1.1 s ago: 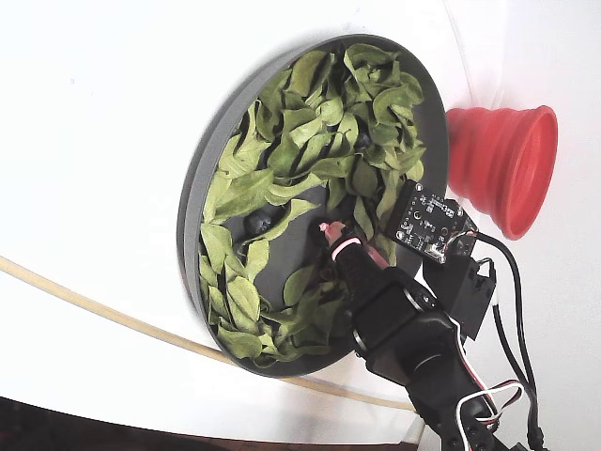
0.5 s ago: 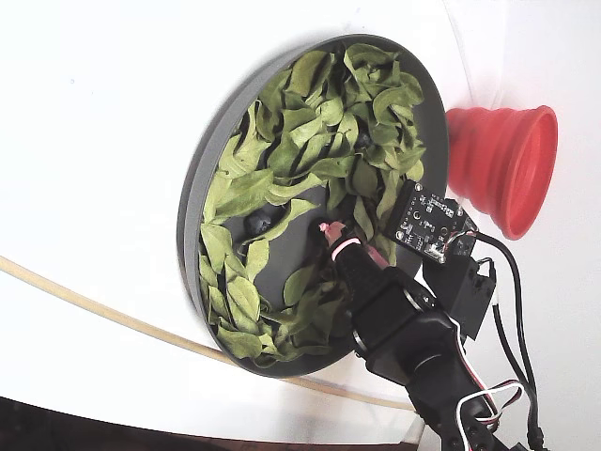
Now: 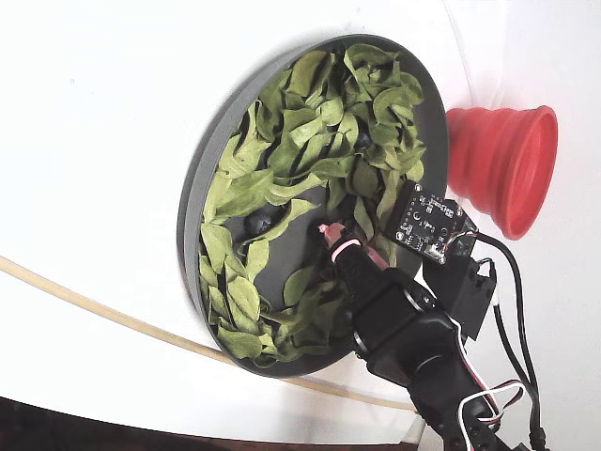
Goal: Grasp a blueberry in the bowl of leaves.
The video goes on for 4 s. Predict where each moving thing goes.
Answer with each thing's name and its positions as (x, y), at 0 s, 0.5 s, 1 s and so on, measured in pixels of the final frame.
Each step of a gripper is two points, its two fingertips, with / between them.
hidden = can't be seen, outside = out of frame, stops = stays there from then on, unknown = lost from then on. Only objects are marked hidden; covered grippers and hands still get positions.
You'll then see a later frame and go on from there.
dark blueberry: (347, 231) (347, 231) (345, 231) (341, 230) (339, 229) (337, 228) stops
black gripper with pink fingertips: (322, 228)/(361, 246) (324, 230)/(364, 248) (314, 226)/(356, 246) (305, 226)/(350, 247) (303, 222)/(347, 244) (300, 218)/(344, 241) (299, 215)/(342, 239) (299, 217)/(341, 238) (304, 220)/(344, 239)

